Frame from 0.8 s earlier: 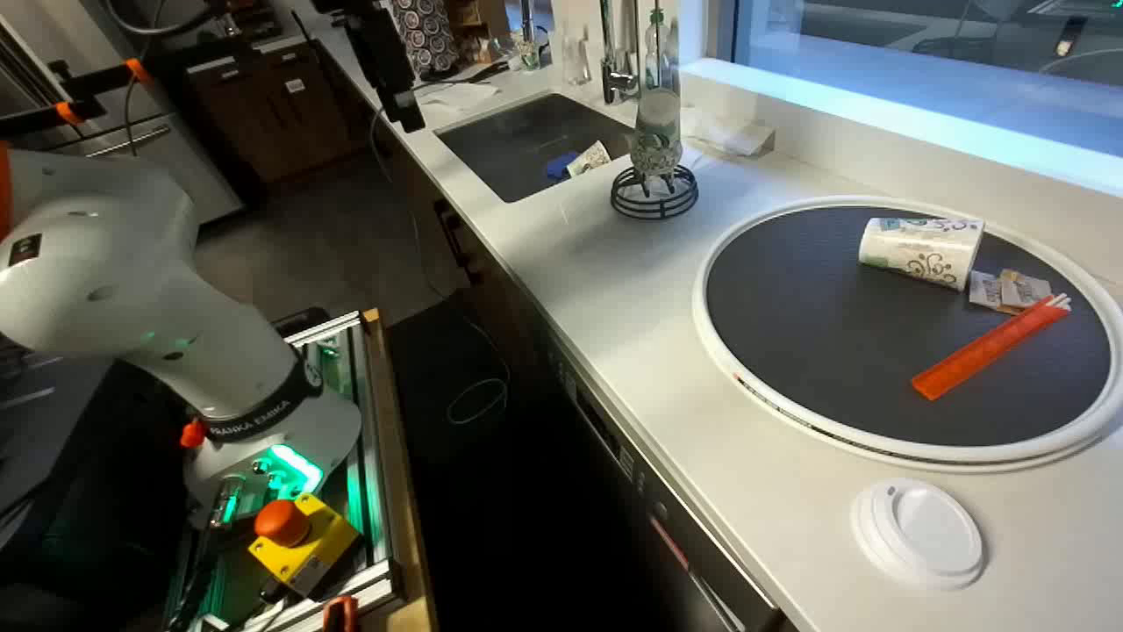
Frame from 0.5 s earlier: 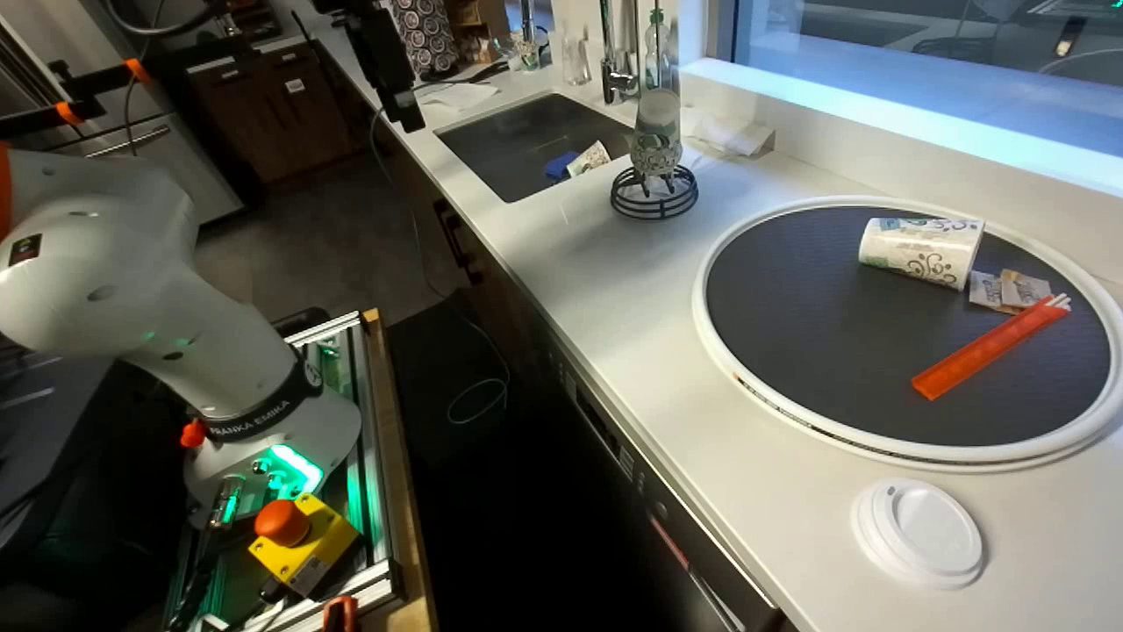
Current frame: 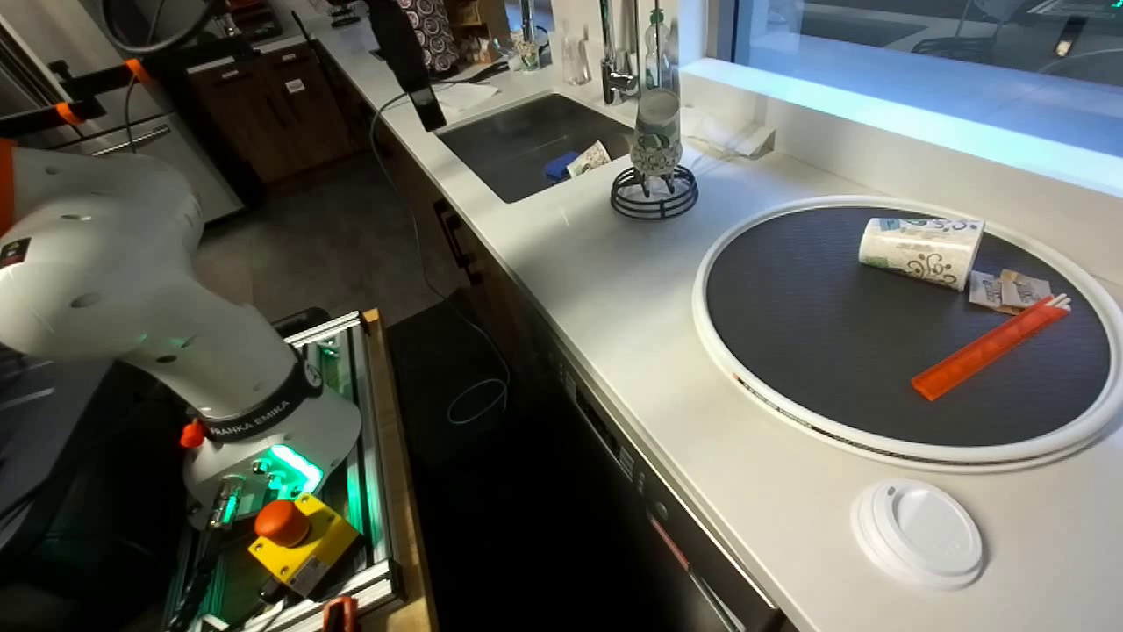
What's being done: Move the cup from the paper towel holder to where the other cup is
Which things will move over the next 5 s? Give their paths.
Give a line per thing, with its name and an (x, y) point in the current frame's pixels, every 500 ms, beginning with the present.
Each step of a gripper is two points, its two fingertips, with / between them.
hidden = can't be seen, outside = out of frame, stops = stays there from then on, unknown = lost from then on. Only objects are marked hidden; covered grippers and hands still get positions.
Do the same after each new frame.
gripper: (439, 129)/(433, 113) (565, 92)/(549, 59) (612, 99)/(593, 63) (615, 107)/(600, 64) (636, 114)/(618, 68) (653, 116)/(632, 72) (655, 123)/(634, 80) (660, 130)/(639, 88) (663, 128)/(649, 98) (665, 126)/(652, 98) (673, 123)/(659, 94)

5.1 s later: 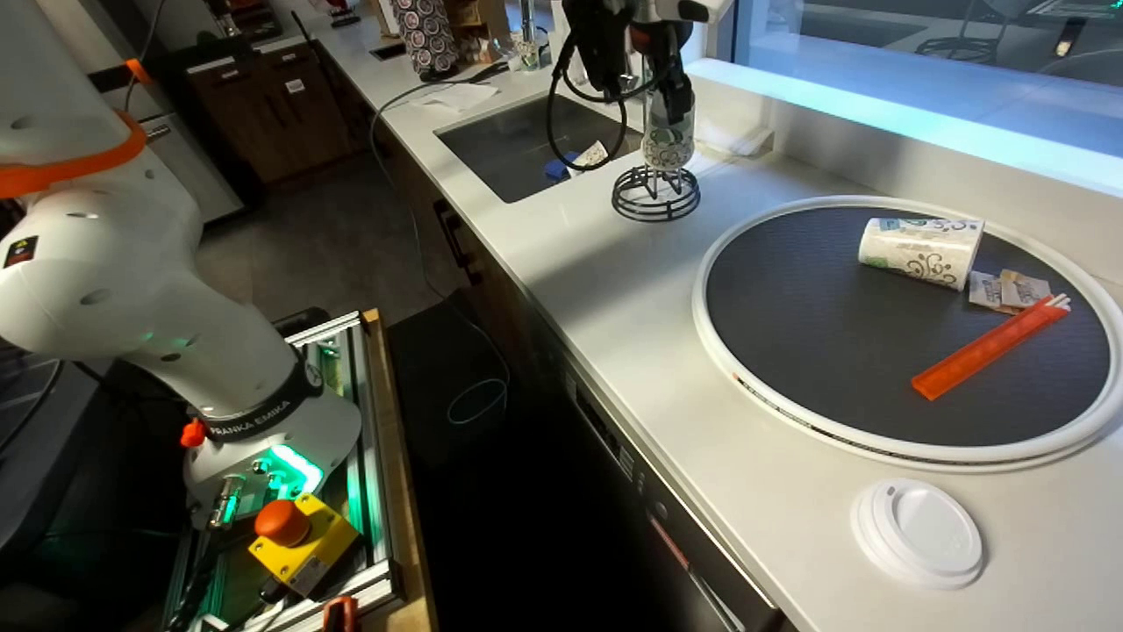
patterned white paper cup: (669, 128) (678, 114) (690, 95) (710, 87) (740, 93) (774, 150) (788, 238) (782, 282) (783, 290) stops
gripper: (675, 122)/(661, 92) (683, 109)/(670, 78) (696, 86)/(684, 53) (705, 66)/(695, 30) (725, 52)/(715, 13) (775, 129)/(767, 96) (785, 222)/(777, 190) (782, 269)/(775, 237) (791, 266)/(780, 219) (803, 224)/(792, 177) (793, 193)/(785, 144)

